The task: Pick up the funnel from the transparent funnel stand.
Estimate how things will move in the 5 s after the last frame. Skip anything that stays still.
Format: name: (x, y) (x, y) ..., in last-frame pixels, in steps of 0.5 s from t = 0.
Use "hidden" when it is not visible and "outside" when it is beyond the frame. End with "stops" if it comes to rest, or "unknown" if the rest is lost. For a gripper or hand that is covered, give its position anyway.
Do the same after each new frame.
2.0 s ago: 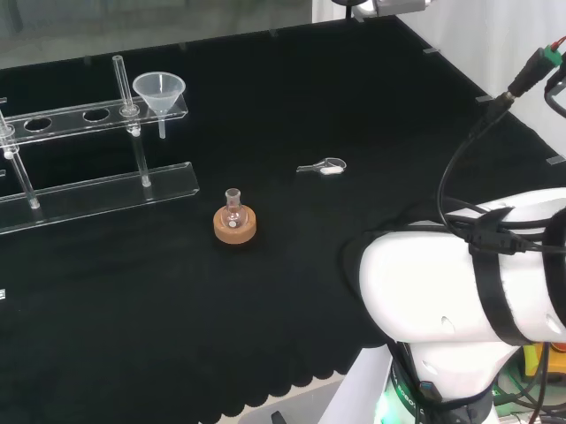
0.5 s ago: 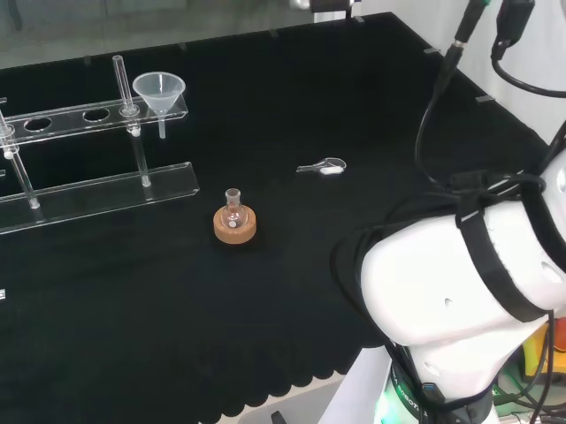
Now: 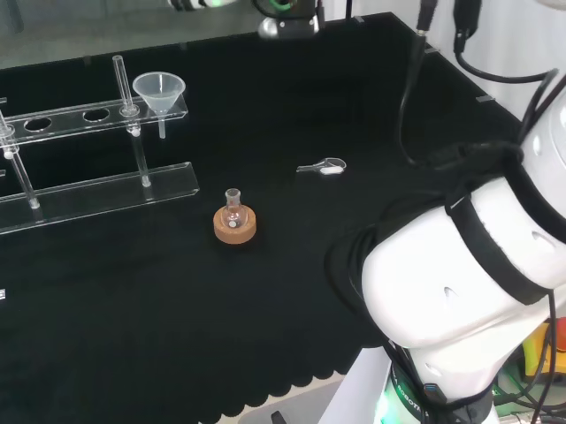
robot's hand: outside outside outside (144, 15) (126, 42) (134, 58) (142, 68) (154, 74) (143, 77) (139, 76) (145, 79)

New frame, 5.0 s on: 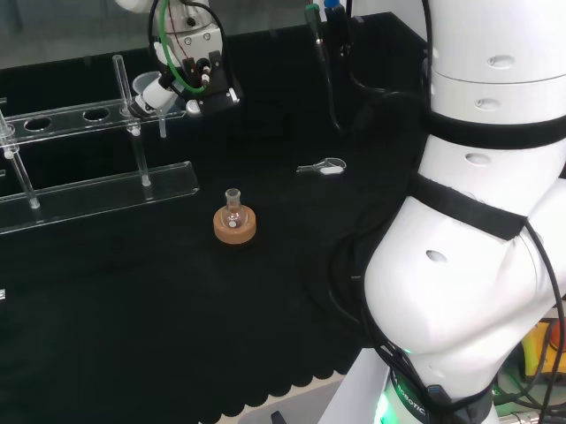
robot's hand: (145, 79) (150, 77) (164, 83) (164, 83) (147, 62) (145, 61) (140, 66) (139, 75) (142, 75) (151, 75) (141, 76)

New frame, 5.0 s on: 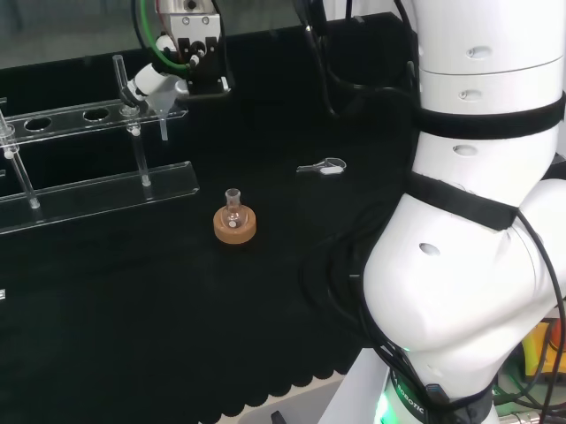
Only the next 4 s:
translucent plastic funnel: (159, 97) (160, 98) (161, 97) (163, 93) (163, 89) (165, 79) (170, 69) (180, 53) (191, 37)
robot's hand: (141, 76) (152, 90) (158, 92) (161, 92) (161, 88) (164, 79) (170, 69) (178, 48) (192, 35)

